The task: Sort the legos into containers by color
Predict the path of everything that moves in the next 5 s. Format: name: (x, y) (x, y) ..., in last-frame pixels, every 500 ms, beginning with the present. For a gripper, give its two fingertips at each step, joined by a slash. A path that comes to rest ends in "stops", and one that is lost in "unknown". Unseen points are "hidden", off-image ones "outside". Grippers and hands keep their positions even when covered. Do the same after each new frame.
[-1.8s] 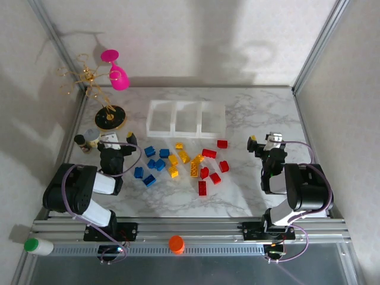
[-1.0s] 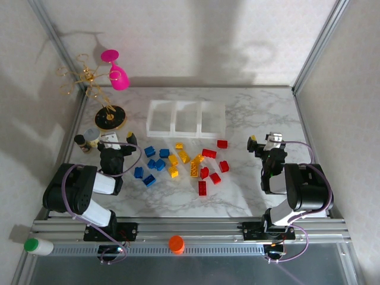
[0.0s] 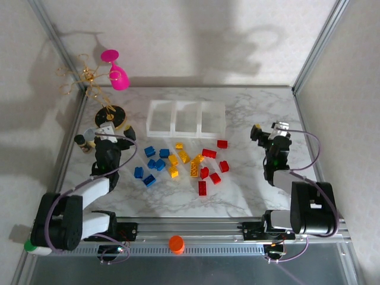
robot's left gripper: (106, 131)/(127, 127) (105, 138)/(121, 127) (124, 146)/(140, 137) (142, 158)/(159, 153) (147, 161)/(164, 156) (146, 160)/(162, 155) (143, 161)/(161, 156) (133, 151)/(151, 143) (124, 147)/(142, 137) (125, 146)/(143, 136) (142, 153)/(161, 147)
robot's right gripper: (258, 125)/(278, 130) (257, 131)/(273, 140) (236, 140)/(252, 147) (205, 159)/(225, 161) (193, 170)/(210, 166) (199, 171)/(207, 168) (195, 163)/(200, 161) (170, 132)/(175, 130) (160, 116)/(166, 114) (157, 116)/(169, 112) (181, 131)/(199, 128)

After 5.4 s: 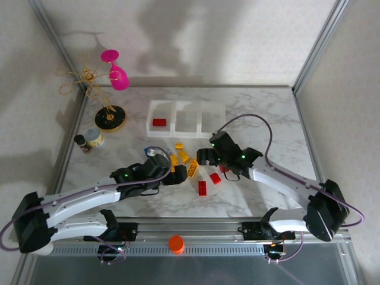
long red lego brick: (202, 188) hidden hidden hidden hidden hidden hidden hidden hidden hidden (166, 114)
robot's left gripper: (166, 173)/(184, 171) (191, 186)/(208, 188) (194, 187)/(210, 190) (194, 187)/(203, 189) (194, 185)/(201, 186) (177, 149)/(183, 149) (161, 120)/(167, 119) (159, 113)/(166, 112) (157, 112)/(166, 110) (172, 131)/(182, 131) (195, 163)/(206, 165)
robot's right gripper: (201, 156)/(222, 155) (222, 166)/(242, 172) (226, 168)/(244, 175) (225, 167)/(244, 174) (224, 167)/(243, 173) (213, 155)/(230, 159) (203, 144)/(219, 148) (206, 140)/(222, 143) (206, 140)/(222, 144) (214, 147)/(231, 152) (228, 160)/(246, 169)

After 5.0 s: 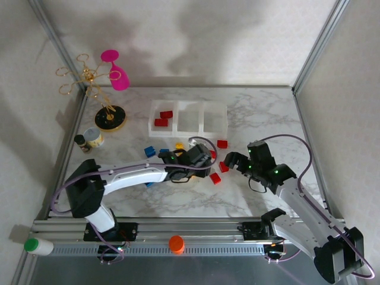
robot's left gripper: (196, 163)/(207, 165) (205, 179)/(220, 181) (207, 176)/(223, 177) (202, 177)/(216, 178) (207, 176)/(217, 177) (207, 176)/(214, 177) (193, 153)/(200, 153) (161, 124)/(168, 123) (158, 112)/(164, 111) (158, 111)/(167, 109) (175, 121)/(186, 119)
robot's right gripper: (228, 160)/(246, 169) (234, 162)/(250, 174) (236, 161)/(251, 173) (235, 161)/(250, 172) (235, 161)/(249, 172) (234, 160)/(248, 171) (224, 154)/(238, 163) (202, 147)/(217, 153) (200, 143)/(216, 149) (203, 142)/(218, 148) (218, 141)/(233, 149)

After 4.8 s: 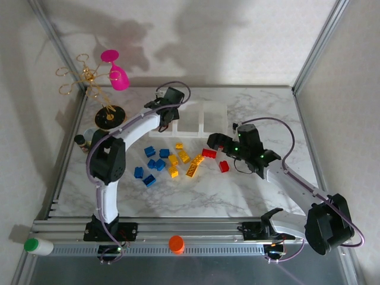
small red lego brick: (224, 166) (224, 166) hidden hidden hidden hidden hidden (166, 126) hidden (166, 126) (166, 126)
robot's left gripper: (162, 113)/(172, 112) (190, 144)/(201, 142) (211, 167)/(225, 166) (217, 166)/(229, 166) (215, 165)/(221, 165) (188, 132)/(196, 131) (158, 116)/(165, 115) (159, 113)/(170, 110) (194, 137)/(211, 138) (201, 149)/(220, 152) (203, 150)/(216, 152)
robot's right gripper: (210, 140)/(225, 147) (227, 145)/(242, 155) (244, 146)/(257, 159) (246, 148)/(258, 161) (239, 149)/(252, 161) (216, 150)/(231, 157) (197, 147)/(212, 152) (204, 141)/(219, 147) (233, 142)/(247, 153) (243, 146)/(256, 158) (241, 147)/(255, 159)

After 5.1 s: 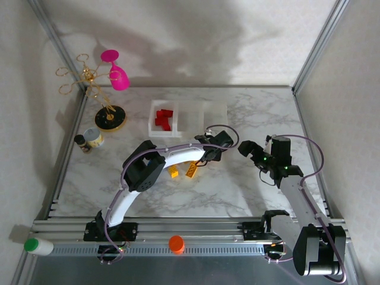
robot's left gripper: (202, 150)/(215, 153) (190, 132)/(204, 132) (157, 117)/(170, 114) (154, 115)/(169, 111) (171, 115)/(188, 112) (209, 146)/(228, 146) (217, 145)/(233, 146) (218, 145)/(227, 145) (212, 144)/(222, 144) (181, 131)/(190, 130) (159, 115)/(167, 112)
robot's right gripper: (241, 147)/(254, 159) (229, 150)/(243, 159) (207, 147)/(222, 153) (209, 147)/(224, 153) (225, 139)/(240, 148) (248, 142)/(262, 154) (251, 143)/(264, 156) (251, 143)/(263, 156) (248, 144)/(261, 156) (215, 149)/(229, 155) (194, 147)/(209, 151)

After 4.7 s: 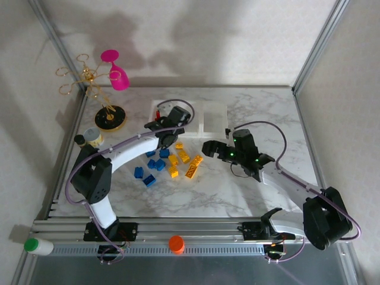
small yellow lego brick: (173, 172) (173, 172) (173, 172) (173, 172) hidden hidden hidden hidden hidden hidden (192, 115)
robot's left gripper: (166, 124)/(176, 122) (160, 113)/(170, 109) (155, 118)/(170, 114) (140, 144)/(161, 136) (129, 162)/(149, 153) (129, 165)/(148, 156) (133, 156)/(152, 147) (143, 142)/(162, 134) (147, 139)/(166, 131) (144, 138)/(163, 130) (141, 156)/(160, 149)
robot's right gripper: (204, 148)/(219, 152) (192, 146)/(208, 149) (188, 150)/(206, 150) (171, 169)/(188, 163) (167, 173)/(181, 168) (171, 171)/(176, 168) (180, 144)/(185, 143) (188, 115)/(193, 115) (183, 107)/(191, 106) (181, 114)/(192, 113) (187, 161)/(203, 160)

